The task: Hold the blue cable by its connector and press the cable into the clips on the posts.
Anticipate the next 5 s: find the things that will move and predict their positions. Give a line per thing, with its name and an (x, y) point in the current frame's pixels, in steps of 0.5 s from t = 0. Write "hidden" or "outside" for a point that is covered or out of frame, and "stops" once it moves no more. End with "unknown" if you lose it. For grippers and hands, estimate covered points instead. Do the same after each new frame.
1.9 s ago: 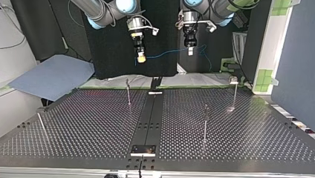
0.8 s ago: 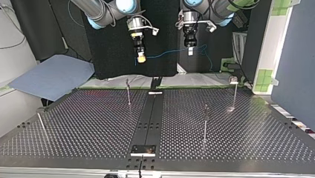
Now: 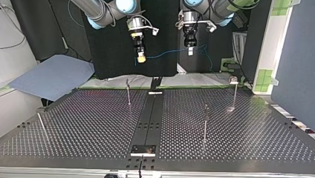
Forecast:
blue cable: (184, 49) (184, 49) (184, 49) (184, 49) (184, 49) (184, 49) (185, 47) (184, 44) (181, 38) (181, 40) (185, 47)
robot's left gripper: (190, 54) (190, 54) (190, 54) (190, 54) (190, 54) (191, 54) (193, 50) (192, 48) (190, 42) (187, 42) (192, 50)

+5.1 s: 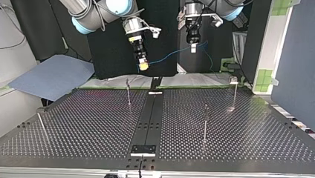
blue cable: (187, 49) (192, 62) (196, 71) (199, 75) (201, 80) (203, 88) (203, 91) (206, 94) (207, 98) (208, 103) (208, 106)
robot's left gripper: (193, 52) (199, 69) (209, 78) (213, 79) (214, 85) (216, 93) (216, 97) (218, 100) (217, 104) (219, 109) (222, 113)
robot's right gripper: (144, 65) (145, 69) (146, 76) (149, 86) (151, 92) (150, 98) (152, 101) (159, 102) (160, 105) (159, 107) (159, 110)

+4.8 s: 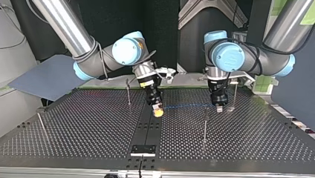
blue cable: (208, 105) (209, 107) (209, 109) (209, 111) (209, 112) (208, 113) stops
robot's left gripper: (220, 111) (225, 118) (222, 120) (226, 125) (226, 125) (226, 123) (223, 121) (225, 121) (217, 116) (218, 108) (218, 102)
robot's right gripper: (159, 110) (159, 110) (159, 114) (156, 117) (151, 122) (151, 122) (152, 121) stops

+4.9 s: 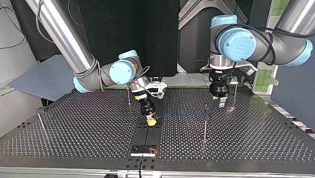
robot's left gripper: (219, 102) (210, 100) (208, 100) (204, 104) (194, 104) (183, 108) (193, 114) (192, 112) (193, 118) (190, 123) (192, 123)

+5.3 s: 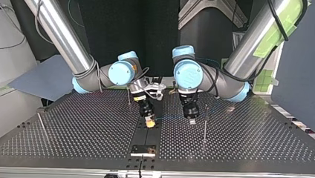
blue cable: (203, 115) (201, 116) (197, 109) (195, 103) (194, 103) (193, 102) (192, 99) (191, 95) (191, 92) (190, 93) (190, 96)
robot's left gripper: (193, 123) (192, 124) (180, 113) (175, 102) (172, 98) (165, 93) (158, 86) (151, 83) (148, 76) (146, 73) (143, 73)
robot's right gripper: (152, 120) (147, 120) (142, 110) (133, 100) (129, 95) (127, 89) (120, 83) (116, 75) (113, 76) (110, 72) (107, 73)

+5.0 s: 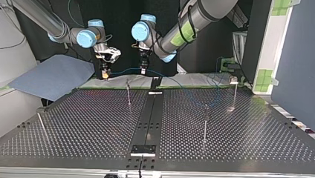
blue cable: (190, 96) (190, 96) (188, 99) (186, 102) (185, 103) (185, 104) (186, 104) (186, 105) stops
robot's left gripper: (143, 73) (143, 73) (139, 76) (138, 78) (135, 79) (135, 82) (137, 84) (137, 84) (138, 83) (139, 86) (138, 90)
robot's right gripper: (107, 73) (108, 75) (104, 77) (102, 79) (100, 80) (100, 80) (99, 81) (99, 81) (99, 82) (101, 83) (100, 85)

